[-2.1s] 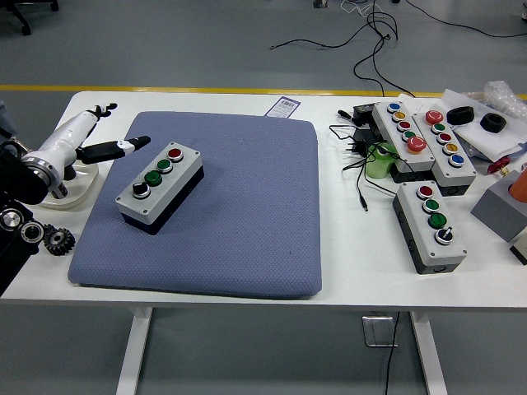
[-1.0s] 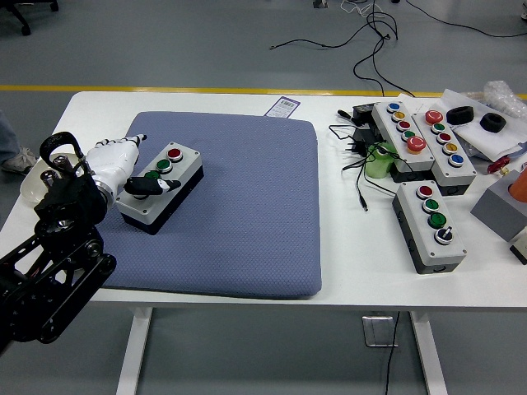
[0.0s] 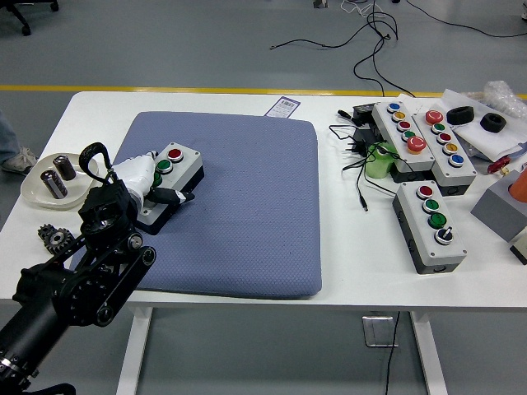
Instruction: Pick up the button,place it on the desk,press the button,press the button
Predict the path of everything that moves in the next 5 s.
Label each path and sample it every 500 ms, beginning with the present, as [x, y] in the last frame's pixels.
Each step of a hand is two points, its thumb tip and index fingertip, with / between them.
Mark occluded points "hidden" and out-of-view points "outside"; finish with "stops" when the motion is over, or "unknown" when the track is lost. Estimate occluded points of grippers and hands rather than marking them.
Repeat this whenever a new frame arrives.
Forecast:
grey four-control button box: [160, 188] [161, 190] [156, 190] [145, 183] [140, 172] [167, 169] [176, 200] [186, 211] [177, 210] [176, 212] [185, 212]
white five-fingered robot hand: [194, 197]/[158, 154] [188, 203]/[159, 155] [178, 203]/[152, 157] [166, 197]/[139, 152] [156, 188]/[134, 140] [173, 188]/[169, 136] [176, 221]/[197, 169] [184, 234]/[209, 183] [179, 231]/[200, 183] [179, 232]/[197, 184] [189, 218]/[202, 159]

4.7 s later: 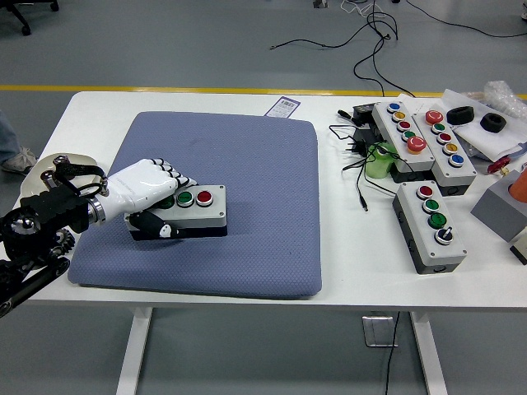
grey four-control button box: [176, 212] [190, 212] stops
white five-fingered robot hand: [179, 233]/[197, 184] [196, 208]/[205, 143] [190, 169]/[190, 141] [188, 145]/[181, 146] [199, 178]/[193, 178] [205, 194]/[197, 189] [207, 199]/[200, 195] [208, 198]/[200, 193] [214, 191]/[207, 184] [224, 199]/[217, 192] [225, 205]/[217, 197]

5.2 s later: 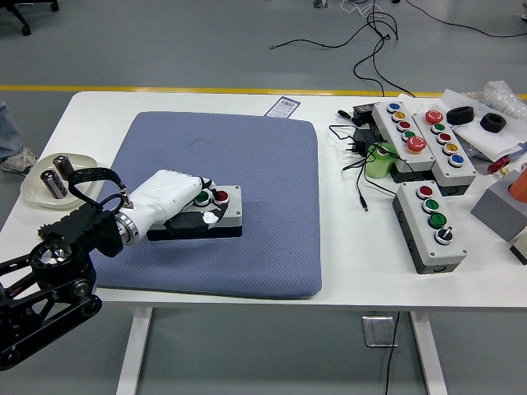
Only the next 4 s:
white five-fingered robot hand: [226, 205]/[217, 197] [231, 208]/[221, 197] [226, 207]/[217, 194] [202, 112]/[201, 91] [169, 103]/[173, 92] [141, 105]/[151, 102] [123, 116]/[137, 115] [122, 118]/[136, 117] [121, 120]/[135, 118]

